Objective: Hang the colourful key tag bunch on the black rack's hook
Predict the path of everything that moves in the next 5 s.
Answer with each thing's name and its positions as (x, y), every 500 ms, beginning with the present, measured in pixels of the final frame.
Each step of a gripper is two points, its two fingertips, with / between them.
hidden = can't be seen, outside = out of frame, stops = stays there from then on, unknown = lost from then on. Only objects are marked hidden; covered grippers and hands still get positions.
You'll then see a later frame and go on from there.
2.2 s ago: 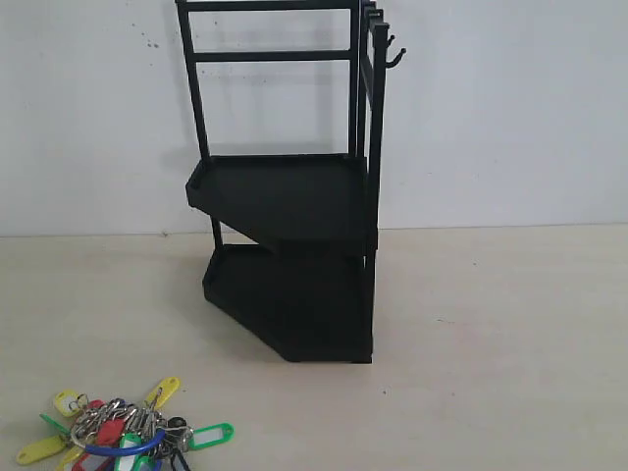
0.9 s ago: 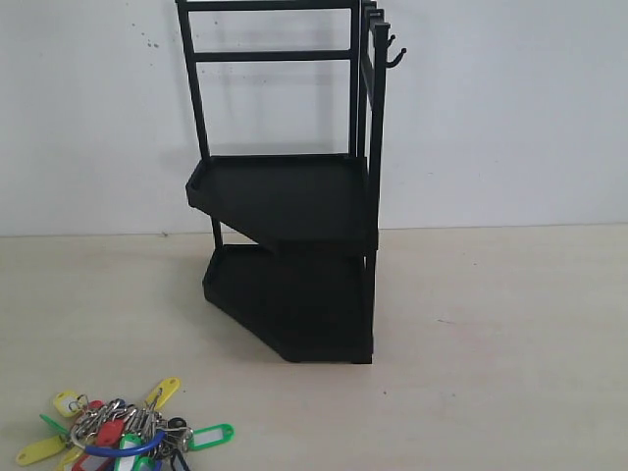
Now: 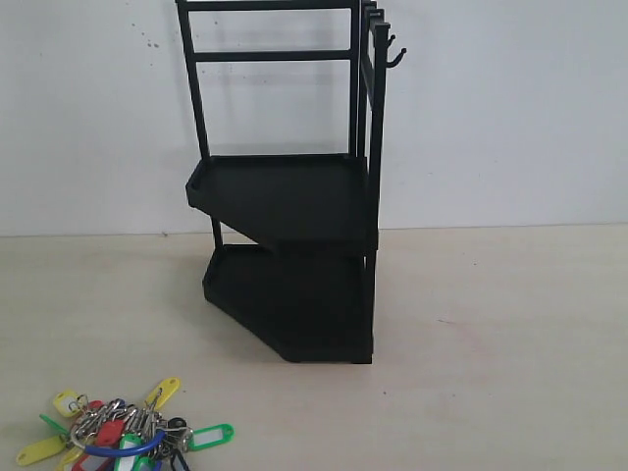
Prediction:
robot's right gripper: outside outside outside (555, 280)/(556, 280) (297, 344)/(297, 344) (196, 439)/(210, 409) (133, 444)/(154, 404) (155, 441)/(172, 401) (151, 422)/(169, 384) (164, 406)/(183, 370) (169, 383)/(171, 379)

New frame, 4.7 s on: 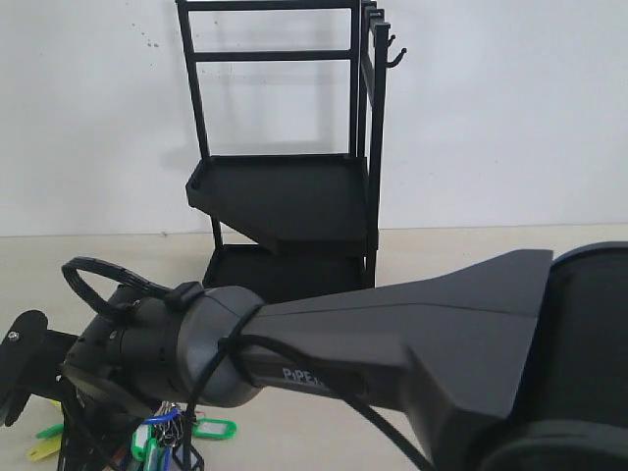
colourful key tag bunch: (132, 432) (134, 431) (133, 433) (127, 411) (120, 380) (186, 329) (510, 181) (574, 142) (445, 175) (395, 174) (400, 184)
robot's right gripper: (165, 392)/(177, 371) (168, 382)/(171, 379) (160, 385)/(171, 368) (170, 398)/(173, 395) (164, 354)/(166, 352) (216, 228)/(218, 227) (575, 114)/(579, 113) (584, 40)/(589, 39) (483, 73)/(486, 71) (458, 67)/(461, 66) (466, 107)/(469, 107)

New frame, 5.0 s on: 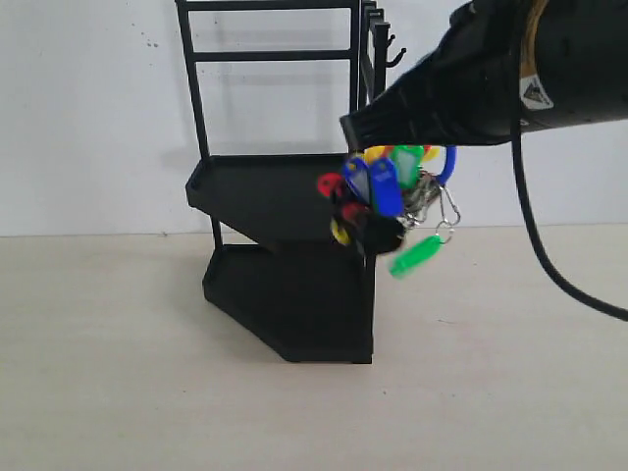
colourful key tag bunch: (400, 184) (410, 181) (388, 121) (360, 152) (385, 157) (386, 163) (363, 170) (358, 170) stops
black corner rack with hooks: (290, 191) (290, 191) (290, 191) (280, 193) (276, 195) stops
robot's right gripper: (466, 107)/(469, 107) (495, 118)/(498, 118) (483, 73)/(485, 73) (447, 91)/(449, 91) (440, 104)/(460, 99) (521, 105)/(598, 86) outside outside outside outside outside

